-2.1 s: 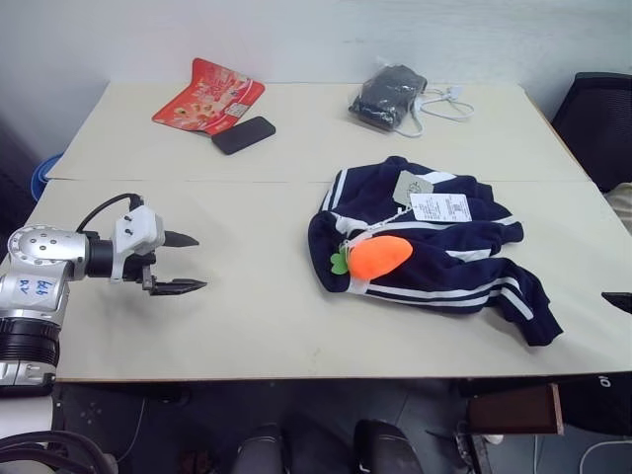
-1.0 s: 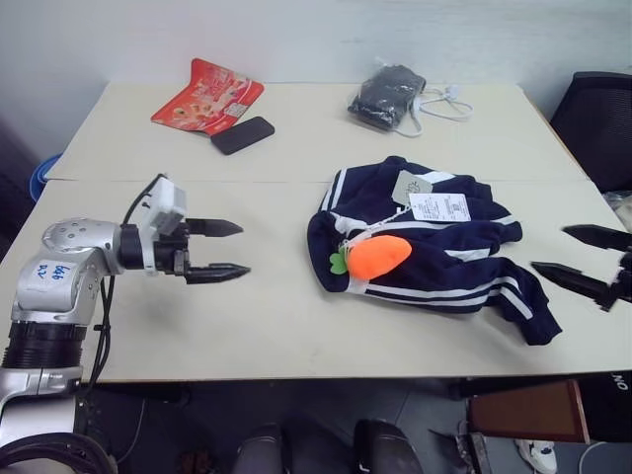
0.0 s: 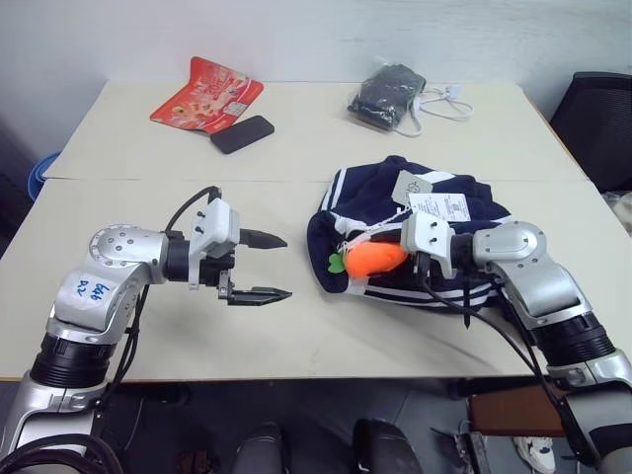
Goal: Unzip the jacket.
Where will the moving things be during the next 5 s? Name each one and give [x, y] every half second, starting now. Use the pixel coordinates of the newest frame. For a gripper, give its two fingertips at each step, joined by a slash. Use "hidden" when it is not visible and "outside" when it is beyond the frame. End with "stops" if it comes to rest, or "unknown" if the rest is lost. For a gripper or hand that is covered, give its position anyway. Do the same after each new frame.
orange plush carrot: [371, 259] [390, 231] [515, 245] [609, 276] [609, 283] hidden [622, 289] [614, 285] [603, 280] stops
navy jacket with white stripes: [427, 245] [427, 245] [427, 245] [427, 245] [432, 246] [439, 249] [438, 248] [431, 248] [412, 252] [389, 264] [373, 278]
paper hang tags: [432, 200] [432, 200] [432, 200] [432, 200] [437, 202] [446, 204] [444, 204] [436, 202] [416, 203] [394, 217] [386, 240]
left gripper: [287, 244]/[292, 294] [299, 231]/[305, 281] [313, 223]/[319, 273] [322, 221]/[328, 272] [315, 230]/[319, 280] [336, 245]/[334, 294] [367, 264]/[363, 301] [351, 274]/[350, 292] [319, 277]/[317, 285] [282, 286]/[281, 292] [260, 301]/[259, 307]
right gripper: [369, 237]/[365, 278] [402, 224]/[397, 236] [523, 240]/[517, 250] [611, 268]/[606, 276] [573, 262]/[562, 285] [520, 262]/[502, 312] [525, 269]/[506, 318] [525, 242]/[506, 290] [505, 222]/[488, 267] [475, 248]/[464, 286] [466, 291]/[460, 315]

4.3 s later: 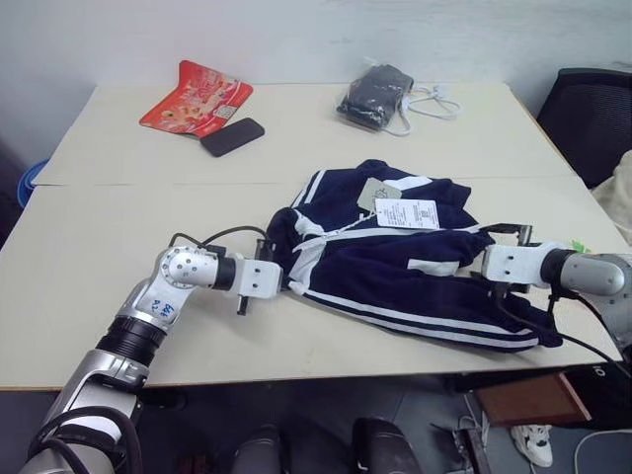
orange plush carrot: [596, 277] [601, 279] [605, 281] [607, 282] hidden hidden hidden [610, 283] stops
navy jacket with white stripes: [395, 259] [379, 272] [363, 286] [353, 295] stops
paper hang tags: [398, 207] [389, 231] [381, 254] [375, 267] [375, 266] [374, 265] [374, 265] [374, 265] [376, 265] [365, 256] [356, 250]
left gripper: [290, 279]/[289, 286] [268, 295]/[267, 301] [246, 310]/[245, 316] [236, 313]/[234, 323] [248, 284]/[246, 311] [260, 255]/[258, 300] [286, 258]/[283, 302] [303, 269]/[299, 311] stops
right gripper: [478, 230]/[466, 275] [470, 274]/[462, 304] [461, 317]/[458, 333] [451, 333]/[449, 345] [435, 286]/[426, 319] [419, 239]/[403, 294] [384, 236]/[375, 275] [367, 244]/[363, 274] [394, 252]/[385, 292] [379, 244]/[370, 284] [361, 242]/[354, 282]

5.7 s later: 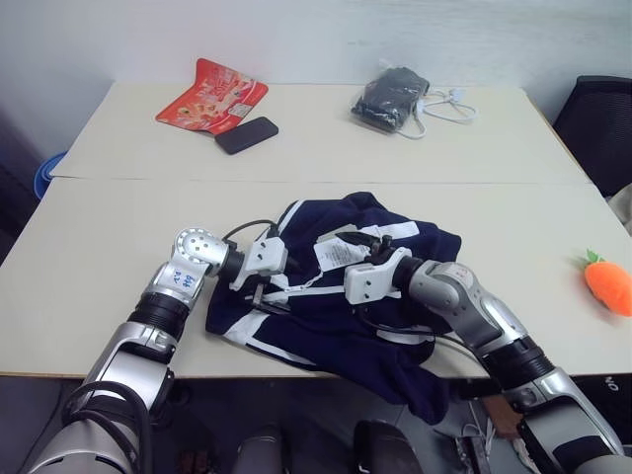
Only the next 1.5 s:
paper hang tags: [346, 251] [361, 245] [418, 239] [523, 229]
right gripper: [335, 234]/[330, 277] [351, 249]/[349, 256] [417, 243]/[415, 249] [526, 237]/[524, 244]

